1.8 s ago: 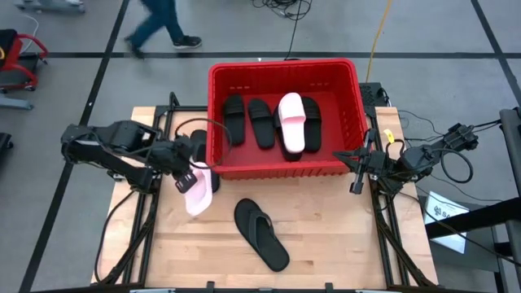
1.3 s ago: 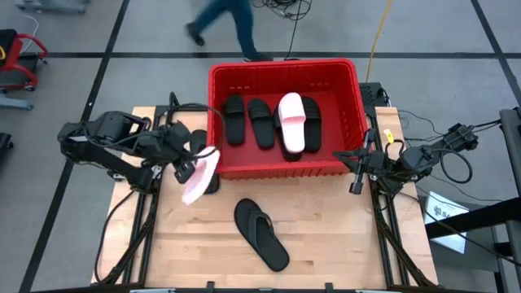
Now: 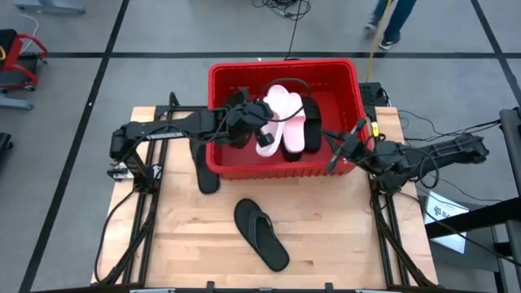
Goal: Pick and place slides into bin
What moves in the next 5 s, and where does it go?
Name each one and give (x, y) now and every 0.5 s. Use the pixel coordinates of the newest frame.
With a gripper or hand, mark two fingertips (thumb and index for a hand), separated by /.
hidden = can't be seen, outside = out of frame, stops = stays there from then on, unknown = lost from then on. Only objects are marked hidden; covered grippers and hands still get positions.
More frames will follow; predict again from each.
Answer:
pink slide: (273, 120) (276, 122) (276, 124) (275, 125) (277, 123) (280, 122) (278, 122) (282, 119) (298, 112) (315, 112) (317, 119)
robot's left gripper: (269, 107)/(269, 107) (275, 108)/(275, 108) (276, 110)/(276, 110) (275, 110)/(275, 110) (276, 111)/(276, 111) (279, 116)/(279, 116) (281, 120)/(281, 120) (280, 117)/(281, 120) (278, 113)/(281, 121) (275, 109)/(278, 117) (275, 109)/(278, 117)
robot's right gripper: (321, 130)/(321, 130) (302, 126)/(306, 121) (286, 125)/(291, 118) (284, 120)/(289, 113) (283, 120)/(288, 113) (286, 117)/(291, 110) (288, 115)/(289, 112) (288, 114)/(289, 114) (301, 107)/(301, 107) (322, 107)/(322, 107) (320, 113)/(320, 113)

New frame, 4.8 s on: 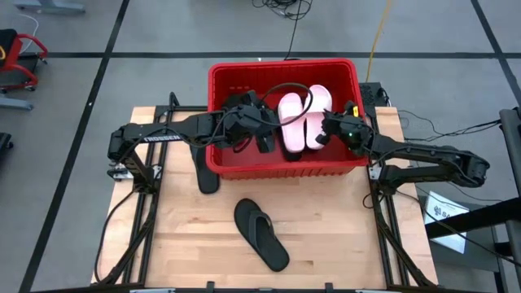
pink slide: (318, 117) (315, 122) (318, 117) (317, 121) (315, 125) (315, 125) (317, 126) stops
robot's left gripper: (275, 109)/(278, 117) (275, 109)/(278, 117) (276, 109)/(278, 117) (276, 110)/(278, 117) (276, 110)/(278, 118) (276, 110)/(279, 118) (276, 110)/(279, 118) (276, 110)/(279, 118) (276, 110)/(279, 118) (272, 100)/(276, 107) (269, 93)/(273, 100)
robot's right gripper: (323, 110)/(323, 110) (321, 116)/(321, 116) (323, 111)/(323, 111) (325, 117)/(325, 117) (320, 117)/(320, 117) (321, 121)/(322, 120) (319, 123)/(322, 117) (319, 122)/(322, 116) (315, 123)/(319, 117) (316, 115)/(321, 109) (306, 121)/(308, 116)

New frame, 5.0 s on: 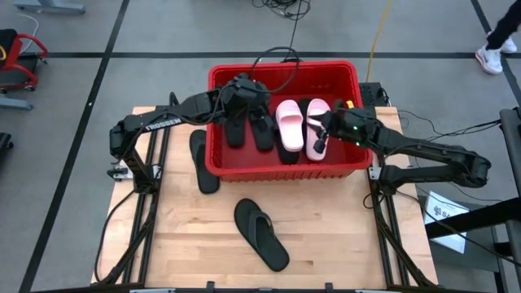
hand on the left: outside outside outside outside outside outside outside outside outside (182, 26)/(180, 33) (163, 62)/(165, 70)
hand on the right: outside outside outside outside outside outside outside (305, 24)/(309, 30) (291, 35)/(296, 42) (268, 55)/(272, 60) (252, 64)/(256, 70)
robot's left gripper: (269, 93)/(273, 100) (267, 98)/(270, 105) (268, 97)/(272, 104) (267, 98)/(271, 105) (267, 98)/(271, 105) (266, 98)/(271, 105) (232, 116)/(237, 122) (212, 152)/(218, 157) (230, 205)/(236, 209) (239, 229)/(243, 233) (244, 223)/(247, 227)
robot's right gripper: (306, 121)/(308, 116) (292, 130)/(292, 130) (289, 129)/(289, 129) (288, 137)/(288, 137) (291, 145)/(291, 145) (295, 137)/(295, 137) (305, 130)/(305, 130) (314, 138)/(314, 138) (318, 158)/(318, 158) (322, 169)/(322, 169) (322, 172)/(322, 172)

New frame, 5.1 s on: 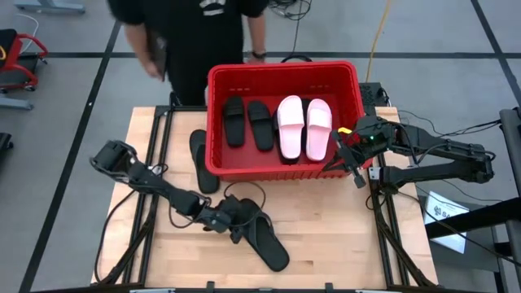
black flip-flop: (261, 234) (263, 236) (265, 237) (269, 239) (272, 240) (274, 241) (274, 241) (276, 241) (278, 242) (279, 241) (281, 238)
hand on the left: (158, 72)/(161, 80) (155, 85)/(158, 92) (151, 98)/(155, 103) (159, 96)/(163, 103) (163, 97)/(168, 103) (164, 97)/(168, 103) (164, 96)/(168, 103) (165, 72)/(166, 79) outside outside outside
hand on the right: (249, 65)/(253, 71) outside outside outside outside outside outside outside (192, 67)/(198, 72) outside outside
robot's left gripper: (247, 223)/(250, 228) (253, 223)/(256, 228) (253, 224)/(255, 228) (259, 232)/(260, 237) (263, 234)/(264, 239) (265, 233)/(266, 237) (265, 232)/(266, 237) (267, 231)/(268, 235) (270, 235)/(271, 240) (271, 237)/(271, 237) (273, 234)/(273, 234)

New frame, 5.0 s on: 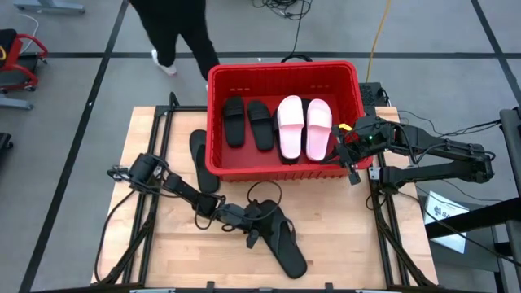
black flip-flop: (281, 238) (280, 236) (270, 220) (259, 203) (250, 179) (246, 133) (244, 118) (241, 128) (236, 128) stops
robot's left gripper: (273, 234)/(273, 234) (273, 234)/(273, 234) (265, 228)/(265, 228) (252, 216)/(252, 216) (243, 180)/(243, 180) (239, 131)/(239, 131) (236, 119)/(236, 119) (238, 133)/(238, 133) (236, 131)/(236, 131) (231, 122)/(231, 122) (229, 118)/(230, 122)
robot's right gripper: (319, 164)/(319, 164) (319, 164)/(319, 164) (317, 166)/(317, 166) (314, 163)/(314, 163) (312, 160)/(312, 160) (312, 160)/(312, 160) (311, 154)/(311, 154) (311, 150)/(311, 150) stops

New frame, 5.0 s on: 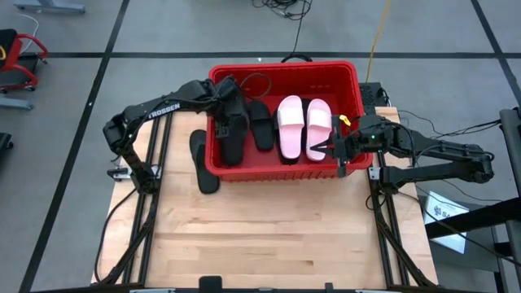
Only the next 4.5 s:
robot's left gripper: (229, 118)/(230, 122) (227, 114)/(229, 120) (200, 123)/(204, 129) (188, 138)/(193, 142) (188, 159)/(193, 162) (192, 156)/(197, 158) (195, 153)/(200, 155) (196, 153)/(201, 156) (192, 147)/(197, 150) (196, 147)/(196, 147)

